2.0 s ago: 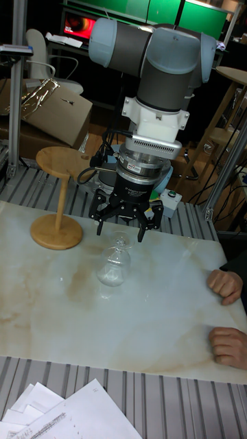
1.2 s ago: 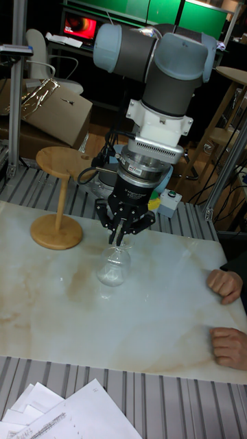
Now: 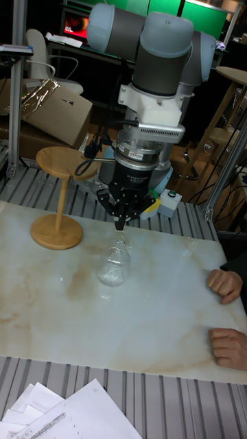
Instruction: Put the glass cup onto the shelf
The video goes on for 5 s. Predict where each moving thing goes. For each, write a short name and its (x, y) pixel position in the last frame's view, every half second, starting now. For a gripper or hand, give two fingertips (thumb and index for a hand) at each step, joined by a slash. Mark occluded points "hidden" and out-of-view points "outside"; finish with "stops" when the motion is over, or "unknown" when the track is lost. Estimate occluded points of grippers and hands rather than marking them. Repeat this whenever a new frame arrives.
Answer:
black two-finger gripper: (117, 230)/(121, 230) (126, 232)/(130, 232) (132, 233)/(135, 233) (135, 233)/(139, 233) (134, 231)/(138, 232) (138, 230)/(142, 231) (142, 228)/(146, 229) (134, 226)/(154, 227) (126, 224)/(162, 225) (118, 224)/(157, 224) (129, 230)/(143, 231)

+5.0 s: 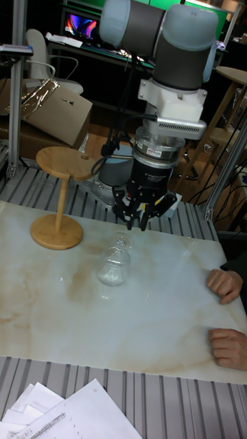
clear stemmed glass cup: (115, 261) (115, 261) (115, 261) (113, 269) (110, 283) (106, 297) (106, 300) (106, 300) (106, 300) (107, 300) (113, 302)
black two-finger gripper: (129, 230)/(143, 231) (140, 230)/(143, 230) (130, 229)/(137, 229) (127, 229)/(134, 229) (127, 230)/(133, 230) (128, 232)/(131, 232) (119, 232)/(133, 232) (107, 235)/(136, 234) (103, 250)/(136, 249) (101, 260)/(137, 259) (102, 266)/(139, 263)
human hand on the left: (221, 302)/(223, 295) (221, 302)/(223, 295) (209, 264)/(211, 272) (197, 258)/(199, 270) (186, 274)/(186, 282) (174, 289)/(174, 295) (184, 295)/(182, 299) (200, 298)/(196, 300) (200, 298)/(196, 300) (194, 300)/(187, 300) (164, 310)/(143, 300)

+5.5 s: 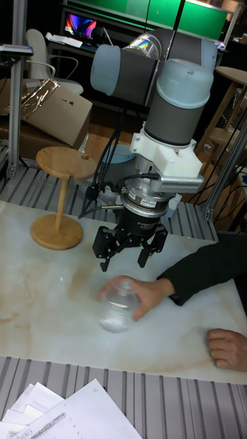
clear stemmed glass cup: (118, 304) (126, 296) (136, 285) (144, 277) stops
black two-finger gripper: (104, 271)/(142, 267) (115, 269)/(151, 266) (128, 267)/(164, 264) (139, 265)/(174, 263) (139, 263)/(173, 261) (139, 261)/(172, 258) (139, 259)/(171, 257) (138, 262)/(168, 260) (137, 264)/(166, 262) (138, 264)/(165, 263) (138, 264)/(164, 263)
human hand on the left: (134, 319)/(99, 300) (156, 308)/(131, 294) (184, 293)/(171, 287) (206, 281)/(203, 281) (213, 280)/(210, 280) (220, 280)/(217, 279) (226, 279)/(223, 278) (226, 281)/(223, 280) (218, 283)/(213, 280) (179, 289)/(159, 276) (156, 292)/(128, 274)

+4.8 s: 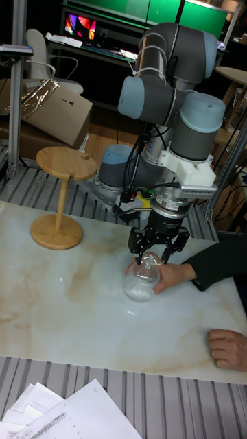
clear stemmed glass cup: (143, 277) (142, 278) (131, 276) (123, 274) (124, 273) (127, 272) (131, 272) (143, 277) (155, 281) (160, 283) (160, 283)
black two-finger gripper: (138, 264)/(164, 263) (137, 264)/(164, 263) (136, 263)/(160, 263) (133, 260)/(156, 260) (134, 259)/(157, 259) (137, 258)/(159, 258) (139, 258)/(160, 257) (139, 261)/(157, 260) (139, 263)/(154, 262) (146, 264)/(158, 263) (163, 265)/(170, 265)
human hand on the left: (156, 292)/(126, 273) (158, 292)/(135, 274) (189, 272)/(180, 266) (201, 264)/(198, 264) (201, 251)/(193, 255) (201, 234)/(188, 244) (200, 225)/(183, 238) (196, 247)/(179, 253) (193, 270)/(176, 269) (191, 278)/(175, 275) (189, 277)/(176, 276)

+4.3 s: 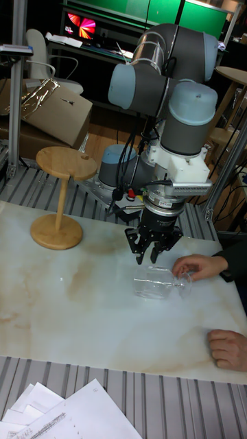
clear stemmed glass cup: (160, 283) (160, 283) (160, 283) (158, 286) (153, 293) (148, 300) (140, 297) (128, 283) (115, 265) (125, 277) (134, 288)
black two-finger gripper: (139, 264)/(153, 263) (156, 265)/(165, 264) (172, 266)/(178, 266) (178, 269)/(183, 268) (174, 274)/(185, 274) (170, 279)/(187, 279) (167, 283)/(185, 283) (160, 278)/(181, 278) (151, 268)/(176, 268) (142, 267)/(171, 266) (134, 266)/(166, 263)
human hand on the left: (191, 279)/(175, 275) (190, 277)/(175, 276) (188, 276)/(176, 276) (182, 278)/(171, 277) (170, 283)/(158, 279) (157, 288)/(145, 280) (147, 294)/(124, 272) (138, 285)/(110, 261) (128, 265)/(103, 253) (149, 273)/(130, 265) (171, 280)/(158, 277)

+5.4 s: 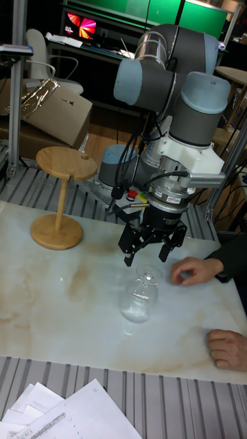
clear stemmed glass cup: (140, 295) (139, 293) (137, 290) (137, 290) (137, 290) (137, 290) (137, 290) (136, 290) (134, 289) (126, 279) (116, 266)
black two-finger gripper: (129, 266)/(163, 262) (132, 273)/(165, 269) (135, 280)/(167, 276) (133, 278)/(165, 274) (131, 275)/(161, 271) (131, 274)/(159, 270) (132, 275)/(158, 270) (131, 274)/(157, 270) (129, 272)/(156, 269) (121, 262)/(148, 258) (111, 248)/(139, 244)
human hand on the left: (183, 284)/(174, 284) (169, 296)/(147, 282) (155, 308)/(121, 280) (170, 299)/(147, 281) (189, 288)/(180, 282) (197, 283)/(192, 283) (196, 283)/(192, 283) (196, 284)/(192, 283) (195, 284)/(192, 284) stops

